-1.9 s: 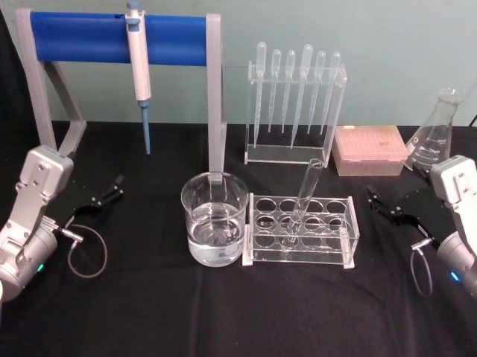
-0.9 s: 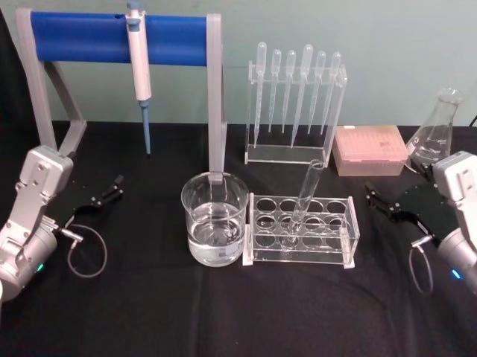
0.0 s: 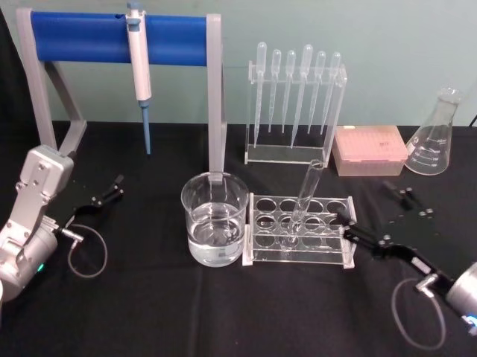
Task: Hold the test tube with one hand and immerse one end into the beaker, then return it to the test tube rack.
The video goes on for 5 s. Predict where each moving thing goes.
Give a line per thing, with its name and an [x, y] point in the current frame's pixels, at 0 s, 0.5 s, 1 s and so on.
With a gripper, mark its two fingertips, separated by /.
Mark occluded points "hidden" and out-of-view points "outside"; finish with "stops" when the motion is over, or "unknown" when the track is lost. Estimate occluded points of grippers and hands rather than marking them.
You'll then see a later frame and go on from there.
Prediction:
glass test tube: [302, 206] [302, 206] [302, 206] [302, 206] [302, 206] [302, 206] [300, 205] [300, 194] [304, 183] [312, 174] [320, 164]
robot's right gripper: [338, 217]/[380, 190] [304, 211]/[345, 183] [291, 201]/[332, 179] [283, 199]/[323, 179] [287, 196]/[320, 180] [298, 191]/[311, 185] [301, 191]/[310, 186] [300, 181]/[310, 176] [305, 163]/[313, 155] [319, 147]/[326, 139] [322, 143]/[329, 135]

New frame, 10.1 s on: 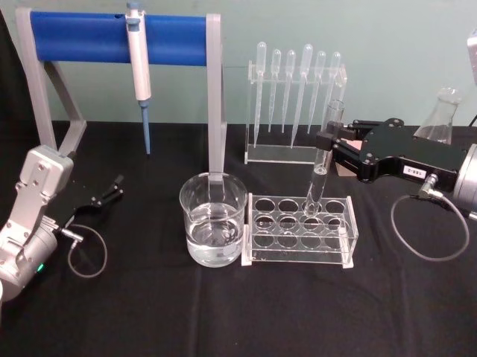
glass test tube: [323, 160] [323, 160] [323, 160] [315, 151] [271, 132] [228, 138] [215, 173] [217, 187] [221, 195] [222, 200] [223, 204]
robot's right gripper: [322, 142]/[329, 134] [322, 142]/[329, 134] [322, 142]/[329, 134] [318, 138]/[324, 130] [272, 106]/[278, 97] [221, 120]/[226, 110] [208, 159]/[214, 149] [212, 176]/[218, 168] [216, 181]/[222, 173] [217, 188]/[222, 179] [218, 193]/[223, 185]

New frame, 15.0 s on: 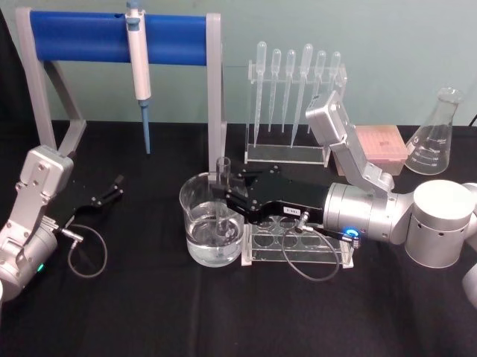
glass test tube: [223, 204] [223, 204] [223, 204] [223, 204] [223, 204] [223, 204] [223, 204] [222, 192] [231, 163] [261, 131] [313, 164]
robot's right gripper: [218, 192]/[223, 184] [218, 192]/[223, 184] [218, 192]/[223, 184] [218, 192]/[223, 184] [218, 192]/[223, 184] [218, 193]/[223, 184] [218, 192]/[223, 184] [218, 191]/[223, 183] [215, 151]/[221, 141] [259, 113]/[266, 103] [315, 155]/[322, 145]

